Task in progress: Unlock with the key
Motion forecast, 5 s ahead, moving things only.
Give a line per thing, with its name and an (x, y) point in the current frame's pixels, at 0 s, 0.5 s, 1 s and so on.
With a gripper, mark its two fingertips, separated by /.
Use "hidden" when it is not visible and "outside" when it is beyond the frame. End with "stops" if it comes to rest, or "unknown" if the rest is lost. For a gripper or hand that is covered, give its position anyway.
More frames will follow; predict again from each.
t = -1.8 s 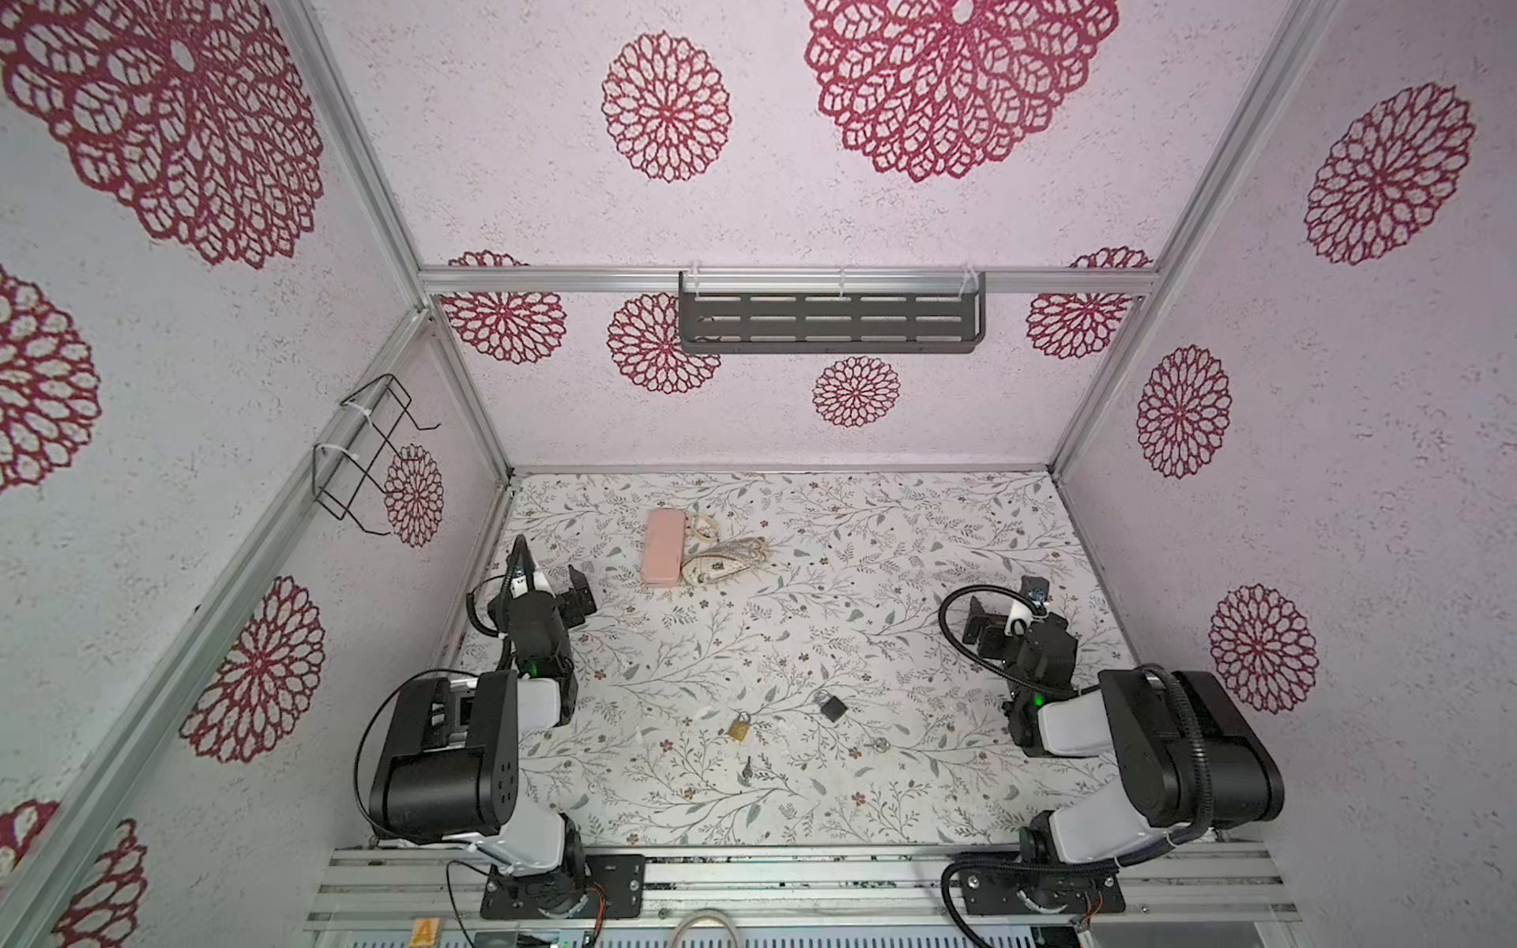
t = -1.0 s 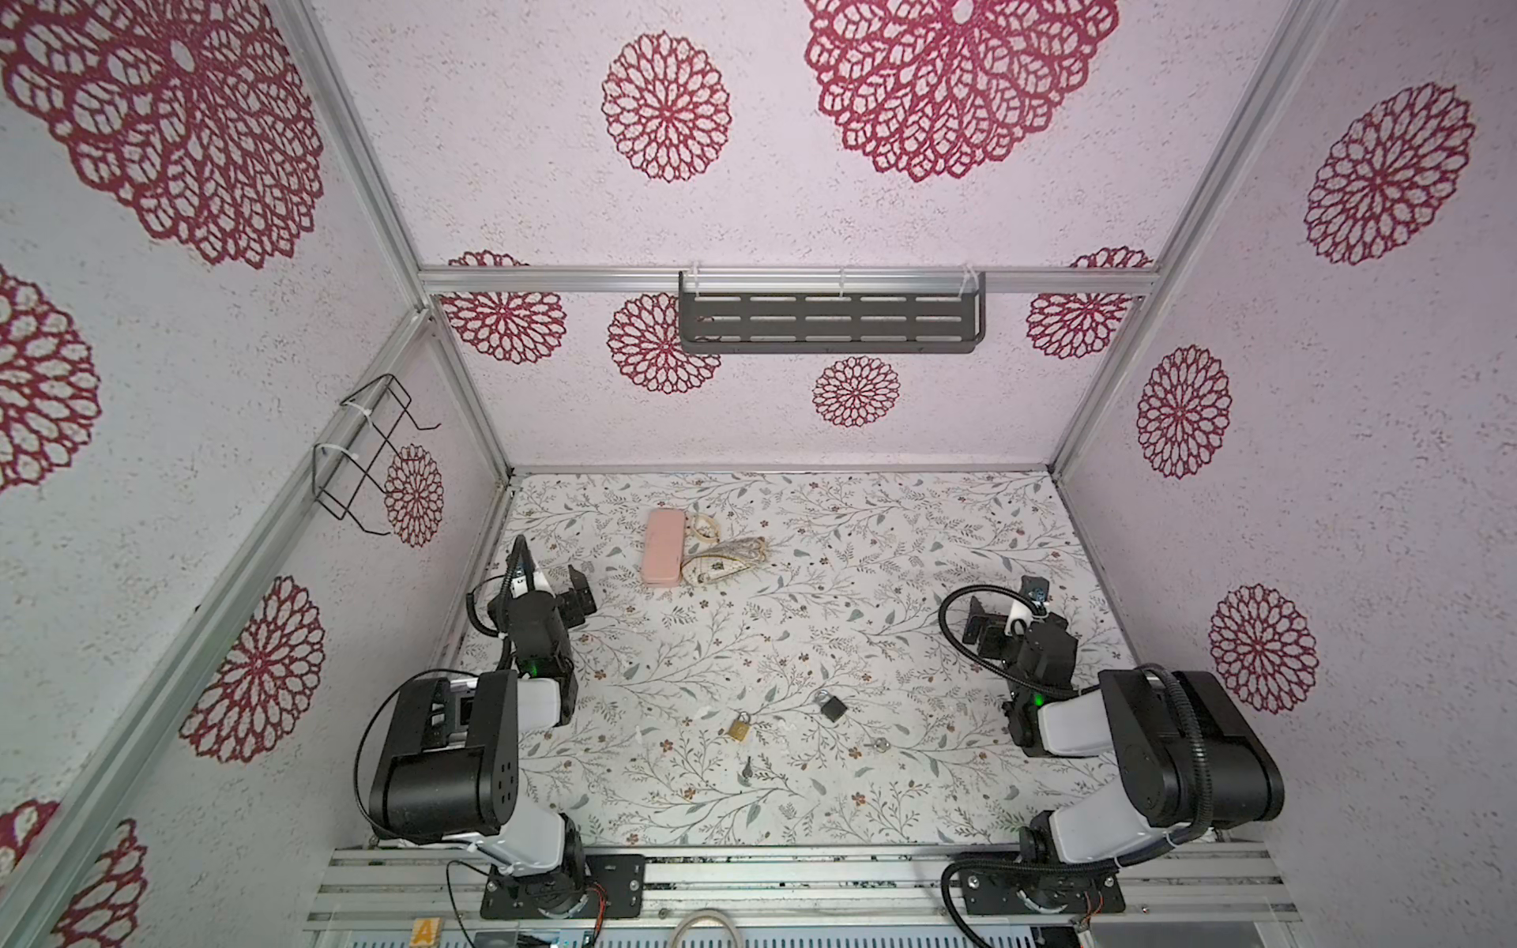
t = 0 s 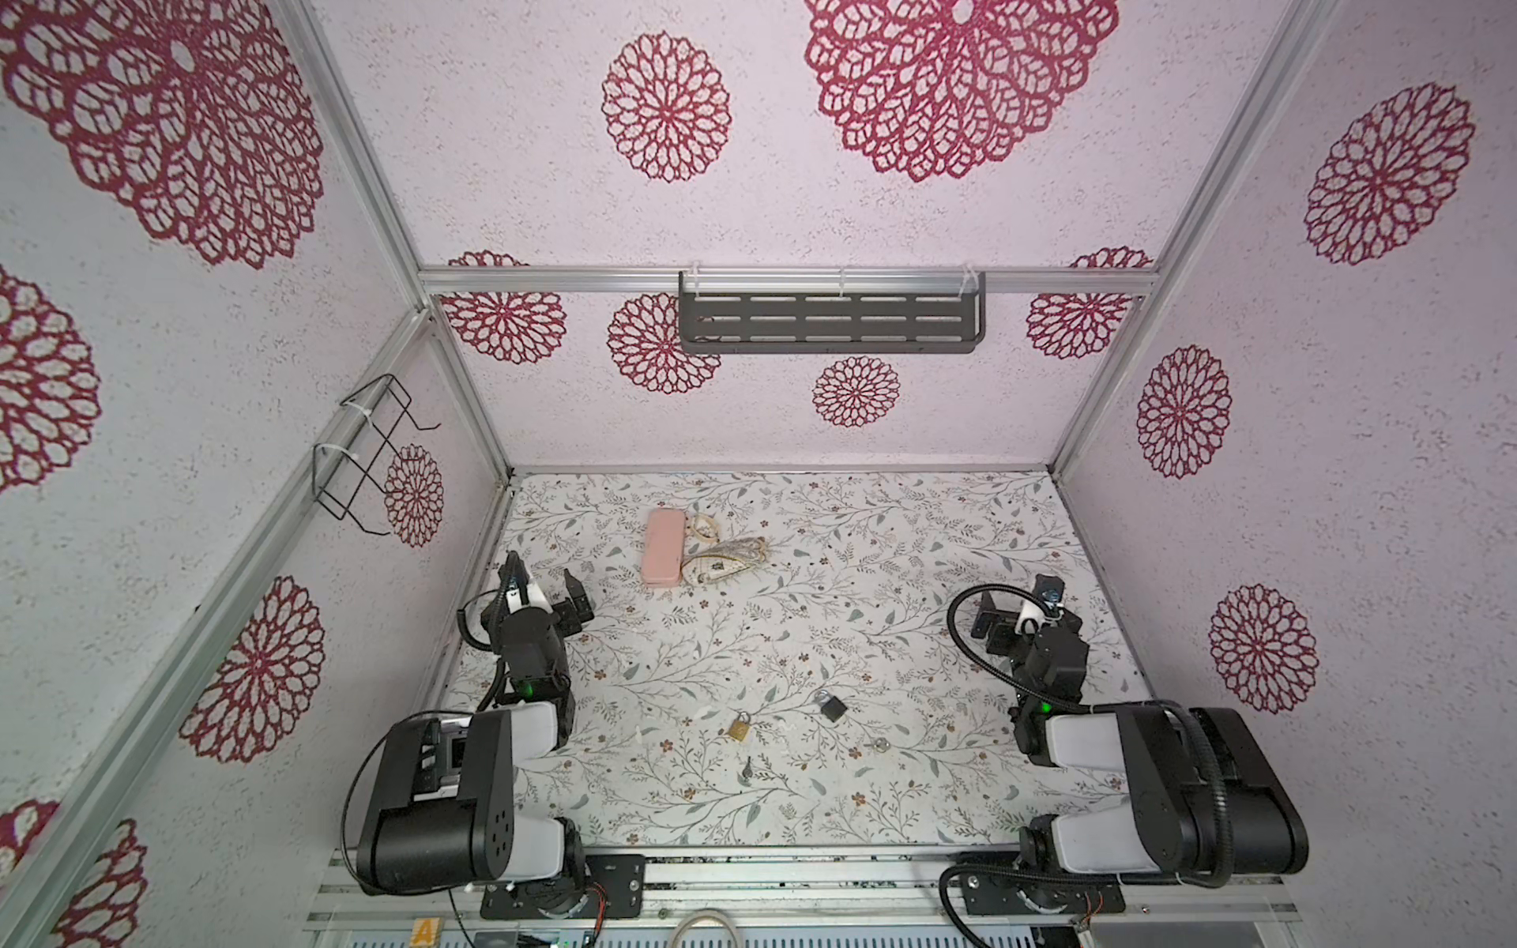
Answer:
robot's left gripper: (504, 594)/(567, 574) (485, 581)/(544, 549) (505, 609)/(550, 567) (575, 608)/(619, 575) (650, 629)/(698, 608) (685, 646)/(734, 629) (692, 652)/(743, 636) stops
robot's right gripper: (988, 586)/(1050, 593) (1011, 561)/(1069, 584) (986, 578)/(1039, 603) (924, 605)/(979, 617) (883, 671)/(927, 675) (860, 711)/(897, 715) (860, 737)/(891, 740) stops

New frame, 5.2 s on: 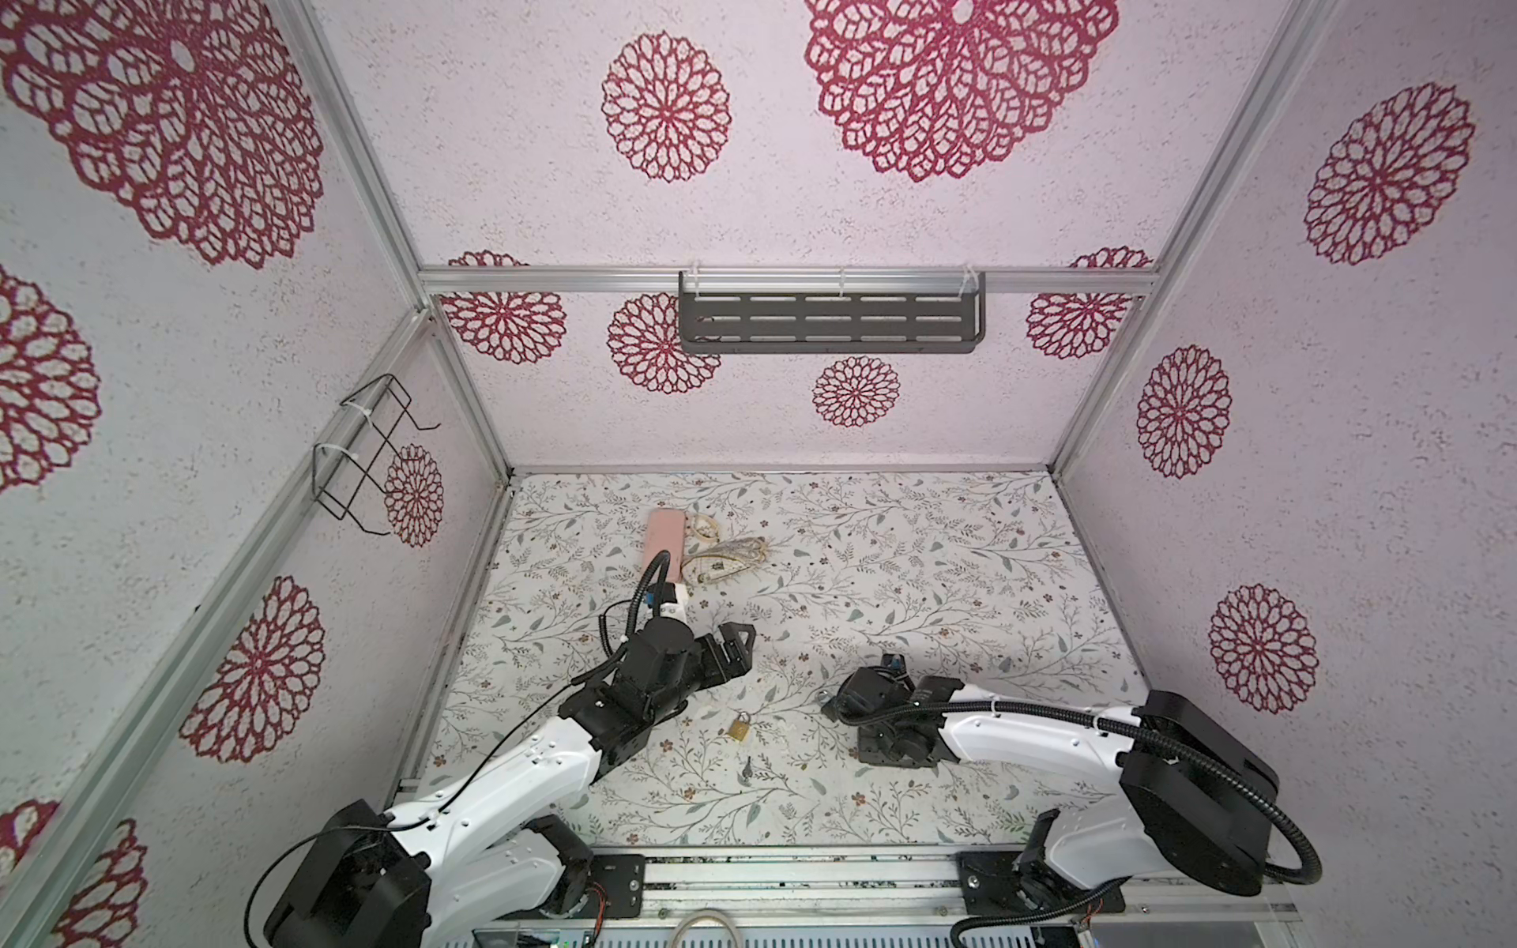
robot's left gripper: (704, 647)/(753, 631) (706, 645)/(755, 629) (709, 642)/(758, 624) (723, 623)/(758, 592) (745, 602)/(768, 570) (746, 587)/(787, 602) (780, 589)/(807, 616) (806, 595)/(821, 613) (817, 602)/(820, 606) stops
robot's right gripper: (871, 743)/(886, 744) (876, 744)/(881, 744) (875, 736)/(876, 736) (861, 666)/(862, 666) (833, 594)/(833, 594) (819, 571)/(820, 571) (813, 573)/(814, 573) (812, 574)/(812, 574) (813, 572)/(814, 572) (823, 567)/(834, 568) (805, 593)/(821, 580)

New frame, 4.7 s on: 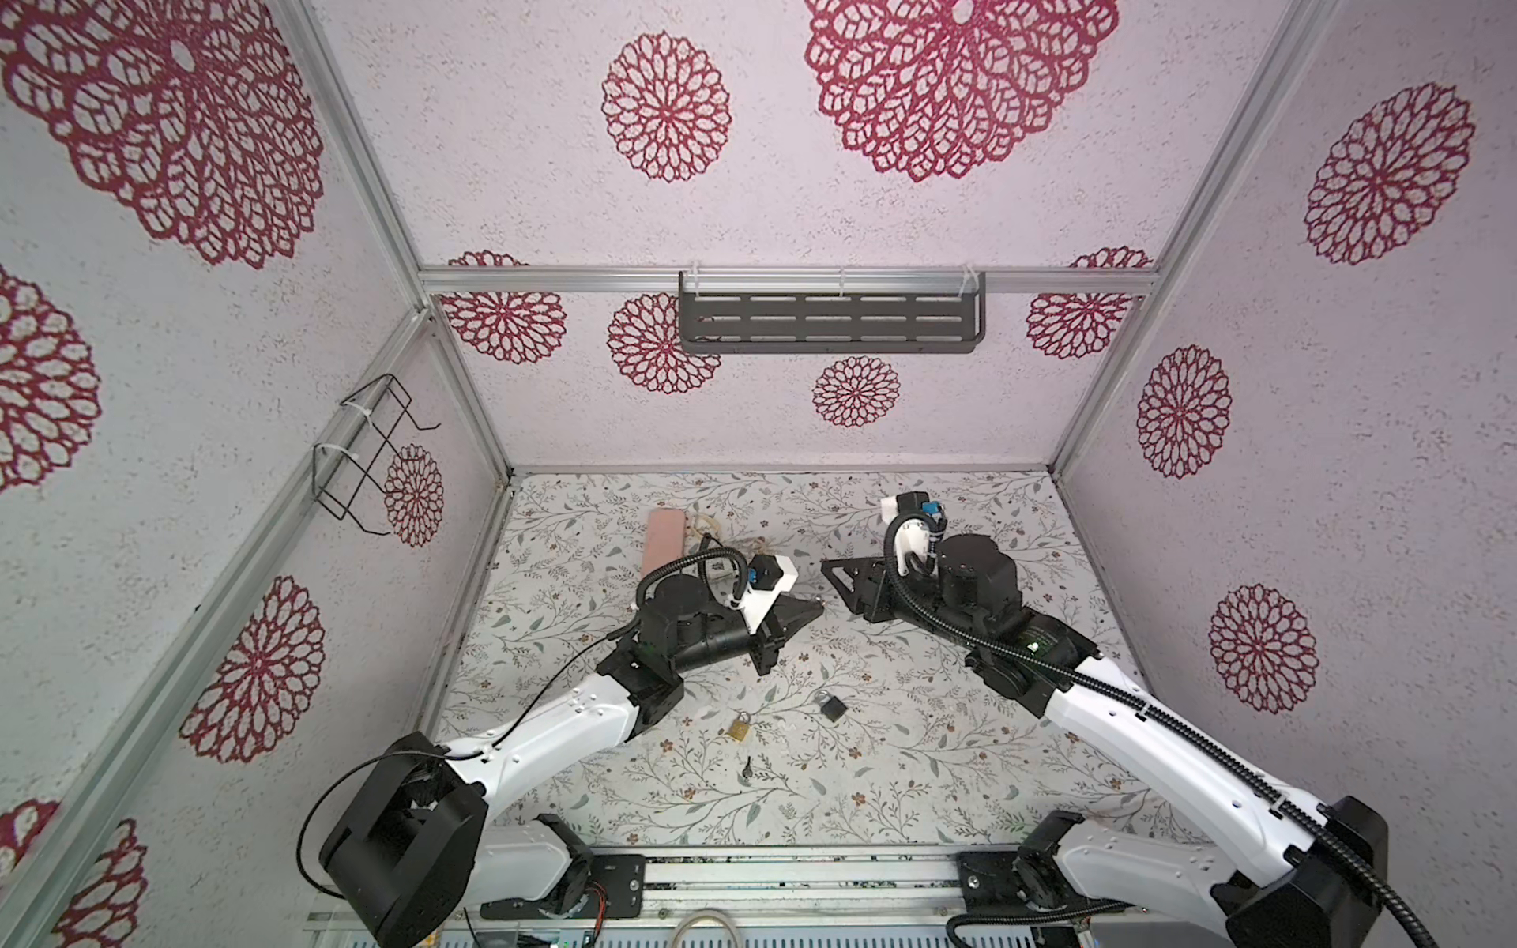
small silver key: (825, 604) (822, 610) (820, 614) (820, 614) (817, 612) (811, 587) (804, 563) stops
robot's left gripper: (819, 607)/(821, 610) (815, 616)/(816, 619) (817, 617)/(818, 619) (817, 618)/(818, 620) (816, 614)/(820, 627) (763, 566)/(791, 581) (780, 548)/(793, 544) (793, 550)/(800, 547) stops
robot's right gripper: (822, 567)/(842, 564) (802, 603)/(815, 588) (805, 606)/(813, 594) (806, 608)/(810, 602) (811, 602)/(812, 600) (825, 573)/(826, 572) (811, 556)/(812, 555) (813, 544)/(814, 544) (816, 540)/(816, 540) (814, 545)/(822, 545) (827, 558)/(842, 550)

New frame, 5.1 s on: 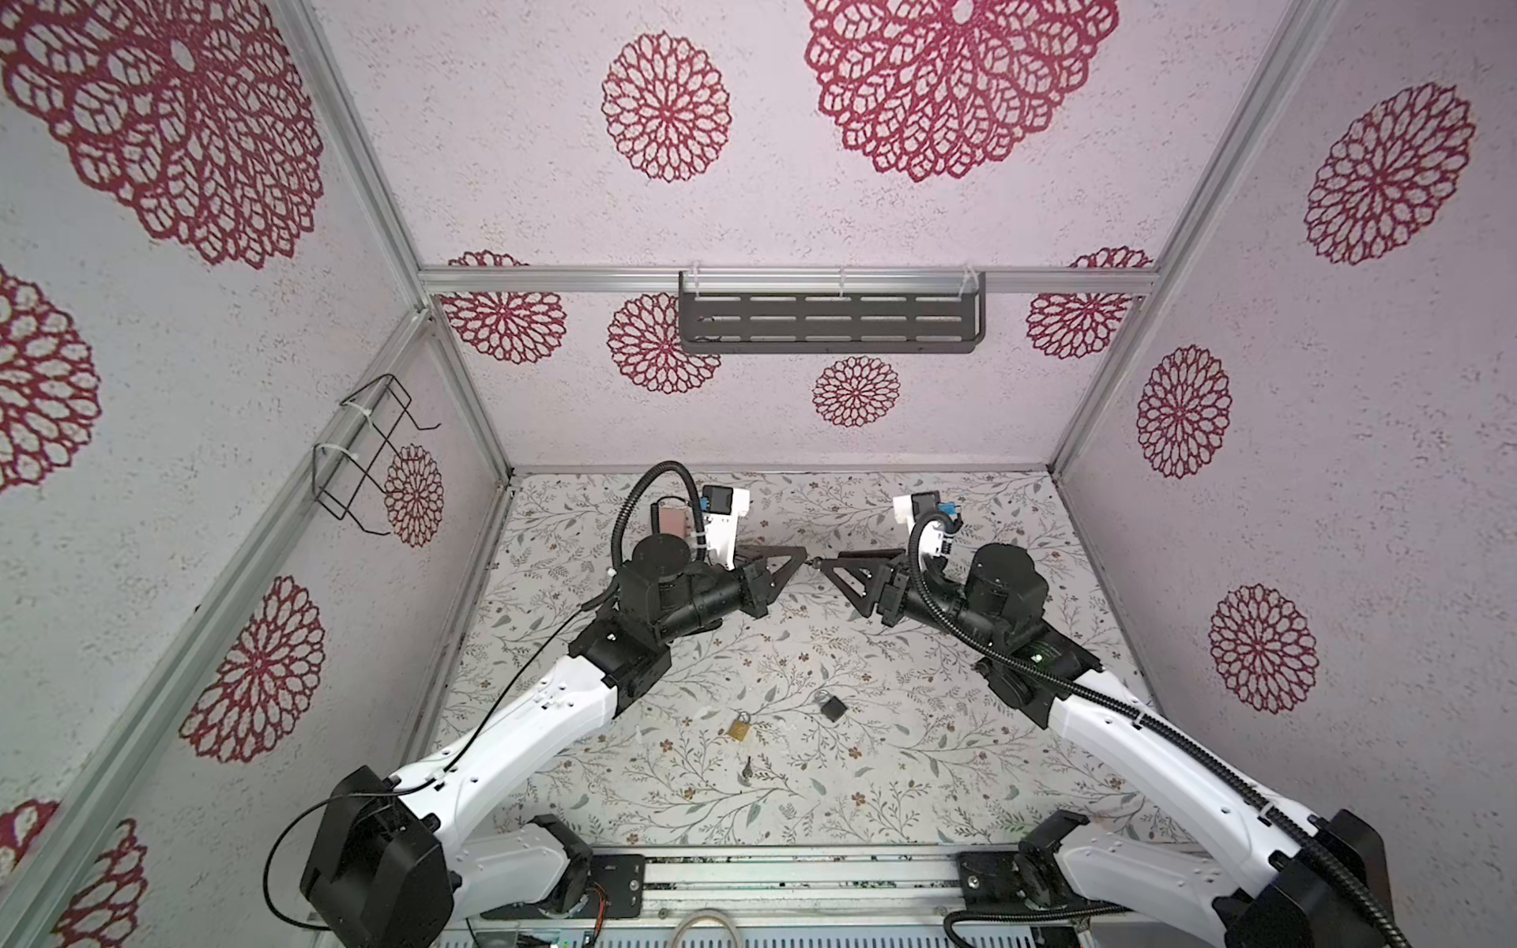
small silver key: (811, 559) (812, 572) (814, 581) (815, 581) (816, 582) (817, 583) (826, 588) (851, 602) (889, 635) (905, 644) (914, 645)
robot's left gripper: (802, 552)/(804, 553) (806, 576)/(807, 577) (807, 574)/(809, 575) (810, 572)/(812, 572) (813, 571)/(814, 572) (812, 571)/(813, 571) (802, 566)/(819, 573) (797, 596)/(828, 590) (807, 683)/(844, 667) (812, 708)/(849, 695) (826, 712)/(863, 702)
robot's right gripper: (823, 566)/(838, 557) (817, 591)/(824, 582) (813, 594)/(817, 587) (817, 596)/(820, 590) (822, 588)/(824, 583) (821, 593)/(822, 591) (830, 594)/(830, 594) (865, 609)/(865, 609) (898, 647)/(898, 647) (912, 650)/(912, 650) (918, 649)/(919, 650)

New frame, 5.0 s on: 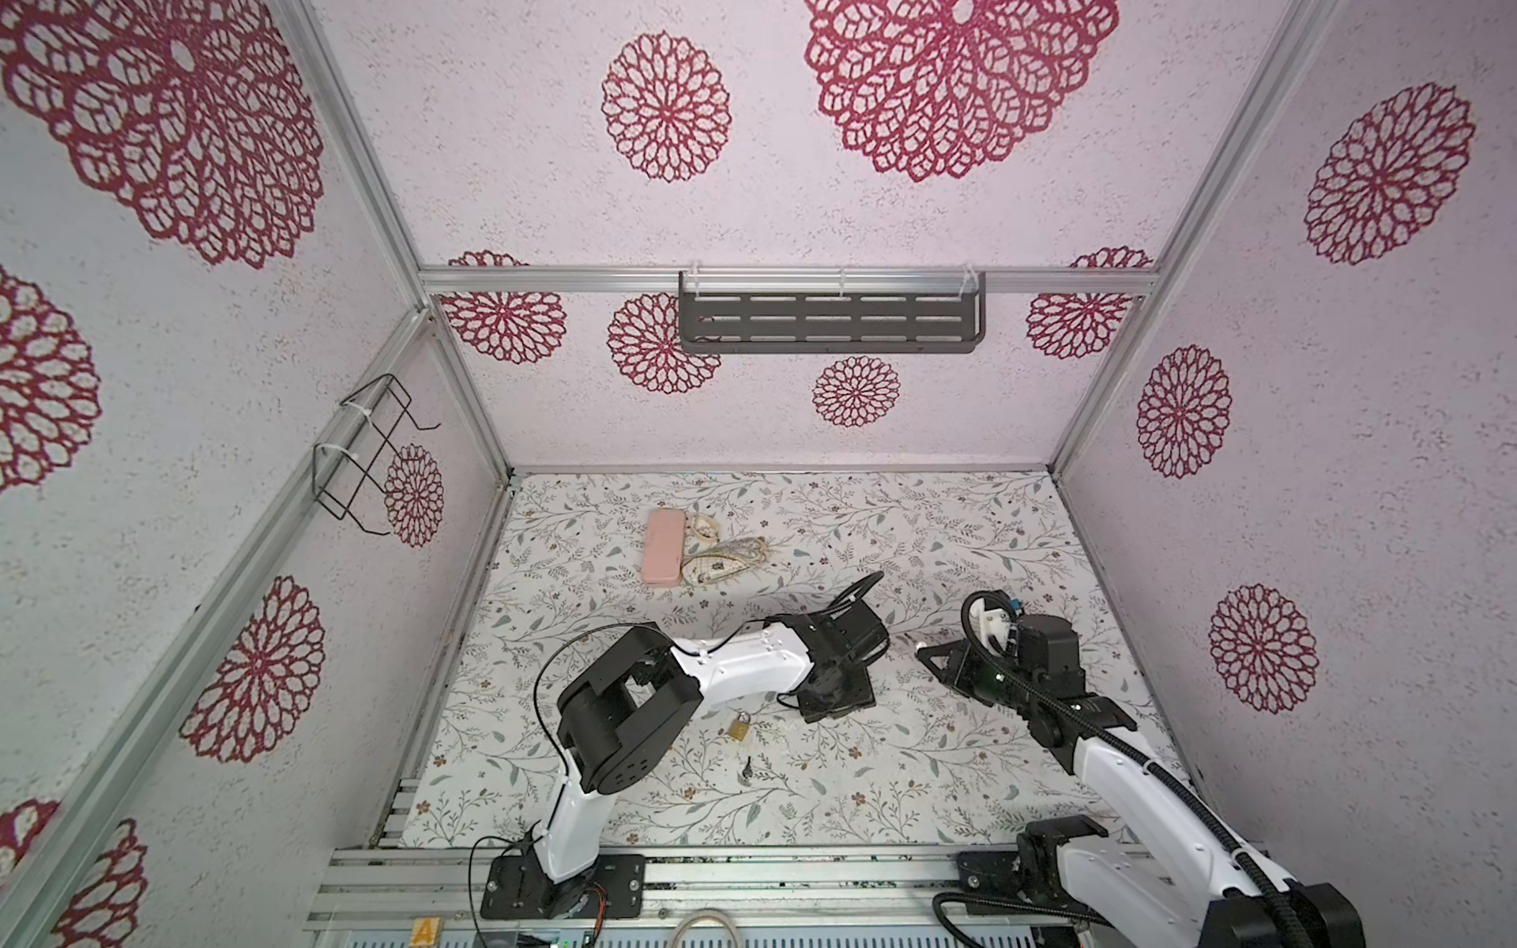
small silver key: (915, 645) (918, 648) (920, 647) (918, 649) (917, 649) (909, 649) (874, 641) (834, 626) (817, 616) stops
robot's left gripper: (827, 711)/(864, 701) (830, 708)/(866, 708) (819, 705)/(849, 711) (818, 700)/(847, 707) (822, 697)/(846, 703) (810, 684)/(830, 686) (799, 598)/(817, 587) stops
robot's right gripper: (919, 650)/(919, 650) (924, 654)/(925, 655) (926, 650)/(927, 650) (925, 652)/(925, 652) (925, 652)/(925, 652) (922, 654)/(922, 654) (882, 647)/(883, 648) (833, 635)/(834, 635) (820, 622)/(820, 622) stops

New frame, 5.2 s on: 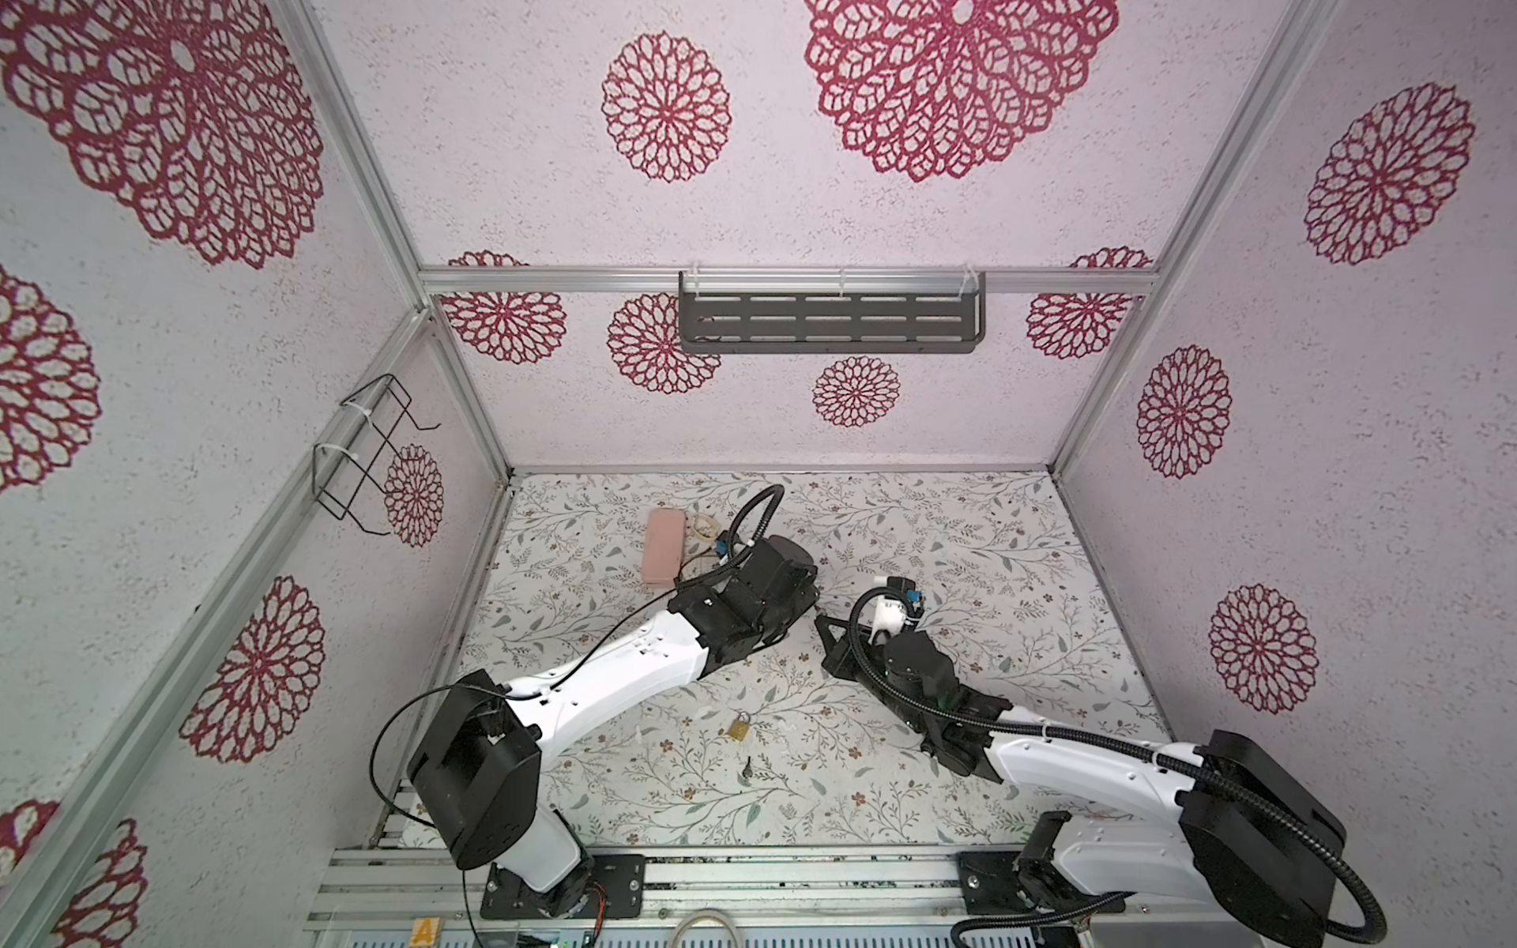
small black padlock: hidden hidden hidden (804, 576) (799, 571) (801, 571) (798, 574) (788, 580) (767, 594) (778, 617) (785, 619)
robot's left gripper: (794, 594)/(808, 580) (801, 596)/(815, 582) (802, 589)/(815, 574) (802, 587)/(813, 572) (798, 582)/(810, 567) (800, 583)/(812, 568) (799, 585)/(812, 572) (783, 583)/(799, 573) (753, 598)/(773, 601) (771, 617)/(787, 630) (776, 612)/(792, 627)
robot's right gripper: (815, 617)/(816, 618) (810, 607)/(811, 607) (809, 598)/(810, 598) (808, 595)/(808, 595) (804, 590)/(804, 590) (807, 594)/(808, 594) (810, 598)/(811, 598) (809, 593)/(832, 588) (828, 600)/(866, 595) (805, 600)/(847, 589) (791, 593)/(835, 579)

